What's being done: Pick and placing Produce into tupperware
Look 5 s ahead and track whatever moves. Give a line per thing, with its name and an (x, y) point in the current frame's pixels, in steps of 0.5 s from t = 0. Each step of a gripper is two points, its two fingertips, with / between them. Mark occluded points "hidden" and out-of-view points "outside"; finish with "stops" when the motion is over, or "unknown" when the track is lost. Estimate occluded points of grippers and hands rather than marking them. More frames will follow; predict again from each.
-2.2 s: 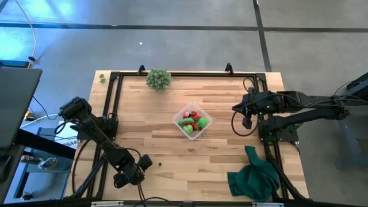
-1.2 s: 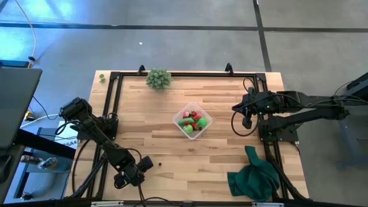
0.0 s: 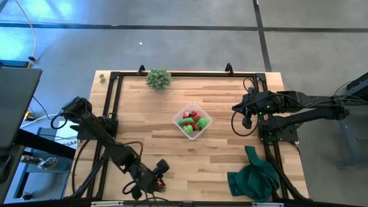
red toy strawberry: (160, 186) (189, 170) (202, 132) hidden hidden hidden hidden hidden (193, 114) stops
robot's left gripper: (164, 186)/(160, 191) (191, 169)/(187, 175) (205, 129)/(203, 136) (198, 112)/(196, 118) (193, 110)/(192, 115) (194, 113)/(192, 118) (194, 111)/(191, 120) (187, 119)/(183, 127) (165, 133)/(160, 143) (162, 156)/(157, 166) (163, 159)/(159, 169)

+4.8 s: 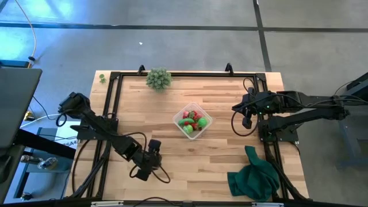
small dark berry: (160, 164) (160, 164) (160, 164) (160, 164) (160, 164) (160, 164) (160, 164) (164, 165) (185, 170) hidden hidden
robot's left gripper: (162, 158)/(158, 168) (161, 159)/(157, 168) (161, 161)/(158, 169) (162, 160)/(160, 166) (162, 162)/(159, 168) (160, 163)/(158, 168) (160, 165)/(159, 168) (161, 166)/(160, 169) (186, 167)/(185, 170) (201, 118)/(200, 121) (191, 120)/(190, 123)

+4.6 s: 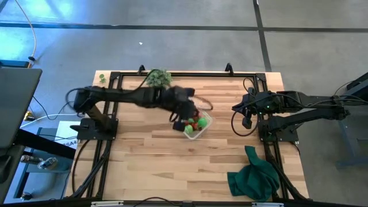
robot's left gripper: (199, 114)/(198, 117) (191, 122)/(190, 125) (192, 122)/(191, 125) (192, 123)/(191, 125) (192, 123)/(191, 126) (193, 122)/(191, 128) (190, 118)/(189, 121) (172, 100)/(172, 101) (143, 96)/(143, 96) (119, 99)/(119, 99) (128, 109)/(128, 109)

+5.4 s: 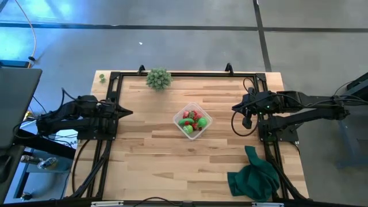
robot's right gripper: (232, 109)/(232, 108) (232, 109)/(232, 108) (231, 108)/(232, 108) (224, 92)/(224, 92) (249, 78)/(249, 77) (246, 90)/(246, 89) (241, 103)/(240, 103) (233, 114)/(233, 113) (229, 116)/(229, 115) stops

